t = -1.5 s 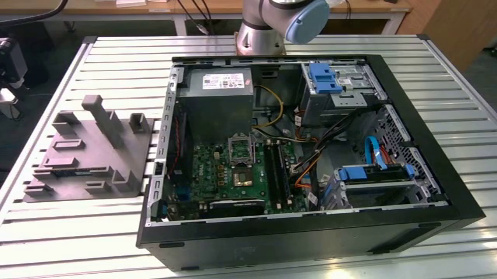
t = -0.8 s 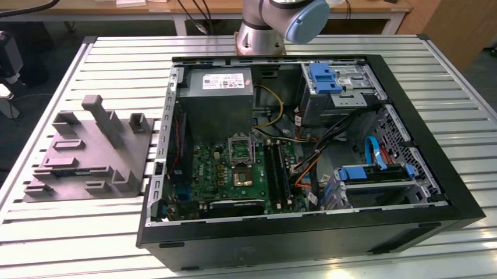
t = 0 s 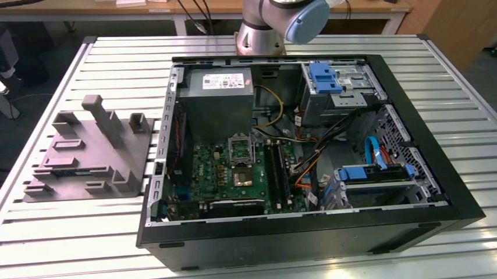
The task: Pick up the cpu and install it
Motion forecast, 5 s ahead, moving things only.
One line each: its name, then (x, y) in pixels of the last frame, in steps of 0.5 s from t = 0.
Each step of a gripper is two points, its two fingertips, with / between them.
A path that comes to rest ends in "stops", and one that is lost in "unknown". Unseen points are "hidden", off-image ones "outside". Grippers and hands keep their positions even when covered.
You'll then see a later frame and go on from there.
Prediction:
square silver CPU chip: (0, 88) hidden hidden hidden hidden hidden hidden hidden hidden (9, 67) (20, 66)
gripper: (19, 93)/outside (17, 91)/outside (14, 88)/outside (12, 86)/outside (9, 83)/outside (3, 77)/outside (3, 76)/outside (4, 76)/outside (16, 75)/outside (29, 75)/(4, 76) (44, 74)/(18, 75)

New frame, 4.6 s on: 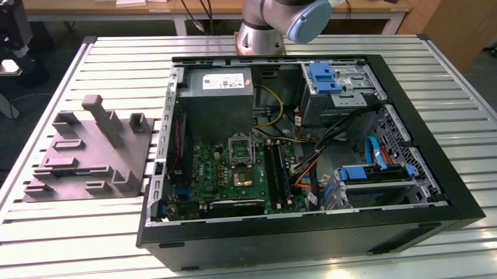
square silver CPU chip: (9, 67) (23, 66) (38, 66) (53, 66) (67, 66) (79, 65) (91, 65) (104, 65) (123, 66) (138, 66) (154, 66)
gripper: (33, 75)/(7, 76) (47, 74)/(21, 75) (63, 73)/(37, 75) (77, 73)/(51, 74) (87, 72)/(62, 73) (97, 72)/(72, 73) (109, 71)/(83, 73) (123, 71)/(98, 72) (138, 71)/(113, 72) (153, 71)/(129, 72) (169, 71)/(144, 72)

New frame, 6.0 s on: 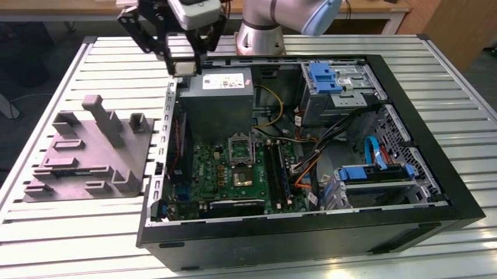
square silver CPU chip: (185, 69) (200, 71) (214, 73) (221, 75) (223, 82) (224, 90) (231, 95) (243, 96) stops
gripper: (198, 74)/(174, 75) (213, 75)/(189, 76) (227, 77)/(204, 78) (236, 78)/(213, 79) (237, 86)/(213, 87) (238, 95)/(214, 96) (244, 100)/(220, 101) (257, 101)/(233, 102) stops

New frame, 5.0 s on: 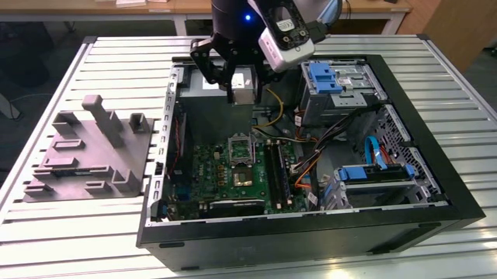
square silver CPU chip: (244, 96) (244, 99) (244, 102) (244, 104) (244, 109) (244, 114) (244, 118) (244, 120) (244, 122) (244, 124) (244, 130)
gripper: (258, 101)/(234, 102) (258, 103)/(234, 104) (257, 106)/(234, 108) (257, 108)/(234, 109) (257, 112)/(234, 113) (257, 118)/(235, 119) (257, 122)/(235, 123) (257, 125)/(235, 126) (257, 125)/(235, 126) (257, 127)/(235, 129) (257, 133)/(235, 135)

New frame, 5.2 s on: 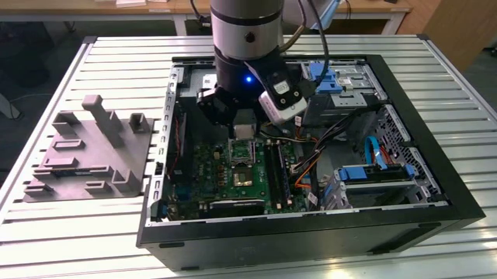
square silver CPU chip: (245, 132) (244, 136) (244, 140) (244, 145) (244, 148) (244, 151) (244, 154) (244, 157) stops
gripper: (257, 135)/(235, 137) (257, 139)/(236, 141) (257, 143)/(236, 145) (257, 148)/(236, 149) (257, 151)/(236, 152) (257, 153)/(237, 155) (256, 156)/(237, 157) (256, 159)/(237, 160) stops

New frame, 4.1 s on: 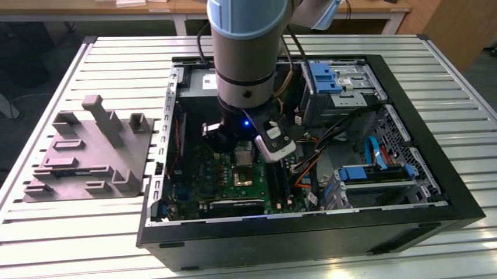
square silver CPU chip: (244, 158) (244, 160) (243, 161) (243, 163) (243, 167) (243, 171) (243, 173) stops
gripper: (256, 160)/(237, 161) (256, 160)/(237, 161) (256, 161)/(237, 162) (255, 165)/(236, 166) (255, 169)/(237, 171) (255, 173)/(237, 174) (255, 175)/(237, 176) stops

